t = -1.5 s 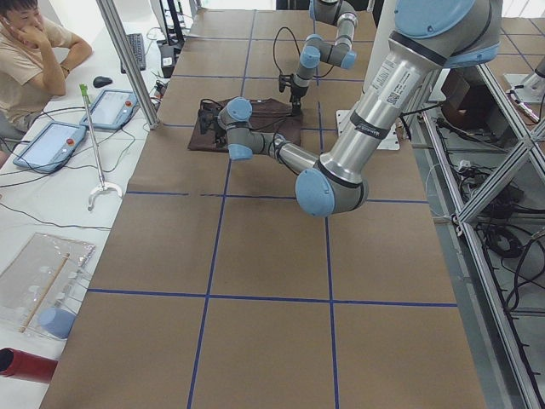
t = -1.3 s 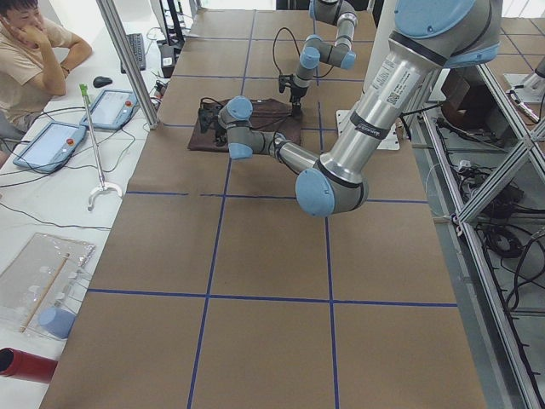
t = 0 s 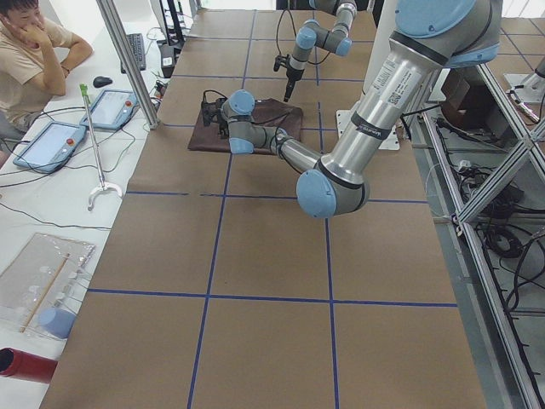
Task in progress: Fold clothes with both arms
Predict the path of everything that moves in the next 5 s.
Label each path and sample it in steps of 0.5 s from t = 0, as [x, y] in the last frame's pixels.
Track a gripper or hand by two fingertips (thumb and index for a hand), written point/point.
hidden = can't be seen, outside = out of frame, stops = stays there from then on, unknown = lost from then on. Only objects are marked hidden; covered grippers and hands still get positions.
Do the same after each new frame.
person's hand: [23, 32]/[11, 24] [23, 32]/[11, 24] [22, 32]/[11, 24] [22, 32]/[11, 24] [22, 32]/[11, 24] [22, 32]/[11, 24] [22, 34]/[11, 27] [22, 36]/[11, 30] [22, 37]/[11, 33] [23, 37]/[11, 36] [24, 37]/[12, 38]
robot's left gripper: [219, 133]/[217, 112] [219, 133]/[217, 112] [219, 133]/[217, 112] [219, 134]/[217, 113] [220, 135]/[217, 114] [221, 134]/[218, 113] [250, 139]/[245, 118] [290, 150]/[284, 134] [299, 154]/[294, 140] [301, 152]/[298, 144] [300, 147]/[300, 147]
robot's right gripper: [286, 103]/[290, 93] [289, 108]/[296, 103] [291, 110]/[299, 105] [294, 113]/[301, 108] [296, 113]/[299, 111] [297, 110]/[297, 109] [299, 103]/[299, 103] stops

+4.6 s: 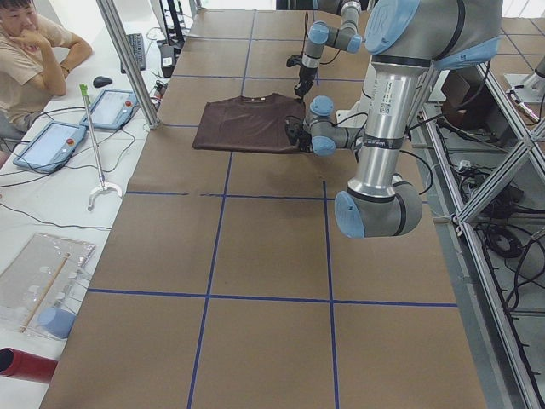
robot's left gripper: [301, 150]/[299, 146] [301, 143]/[301, 143] [309, 125]/[309, 125] [294, 111]/[294, 110] [256, 115]/[256, 115] [227, 127]/[227, 126] [205, 135]/[203, 125] [217, 136]/[214, 116] [220, 159]/[224, 140] [190, 206]/[202, 185] [196, 254]/[206, 227]
robot's right gripper: [300, 102]/[300, 102] [300, 102]/[300, 101] [307, 89]/[307, 89] [286, 79]/[286, 79] [254, 82]/[254, 82] [228, 96]/[228, 96] [202, 89]/[212, 88] [198, 80]/[212, 78] [213, 62]/[222, 58] [221, 34]/[224, 27] [245, 18]/[247, 12]

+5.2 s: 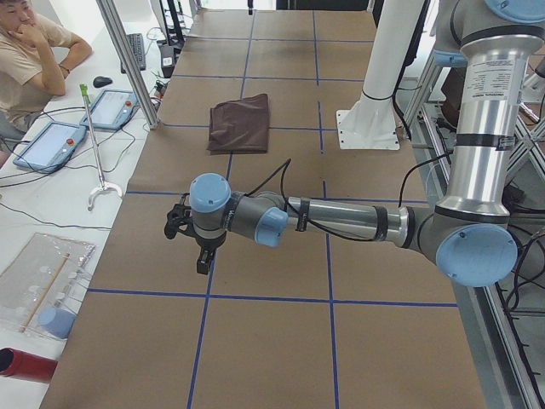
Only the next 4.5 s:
person's hand: [20, 32]/[9, 32] [21, 32]/[10, 32] [22, 30]/[11, 31] [25, 27]/[13, 31] [28, 23]/[16, 31] [33, 28]/[23, 37] [45, 61]/[45, 69] [57, 78]/[62, 85] [69, 81]/[74, 89] [81, 84]/[87, 92]
robot's left gripper: [206, 267]/[215, 239] [212, 270]/[223, 242] [217, 263]/[227, 235] [220, 262]/[230, 234] [221, 266]/[231, 238] [222, 269]/[232, 241] [222, 270]/[232, 242] [222, 269]/[231, 241] [225, 262]/[235, 234] [230, 262]/[240, 234]
robot's right gripper: [251, 15]/[252, 9] [254, 16]/[255, 9] [257, 18]/[257, 11] [259, 20]/[259, 13] [260, 21]/[260, 15] [264, 20]/[265, 13] [267, 14]/[270, 8] [267, 13]/[269, 7] stops

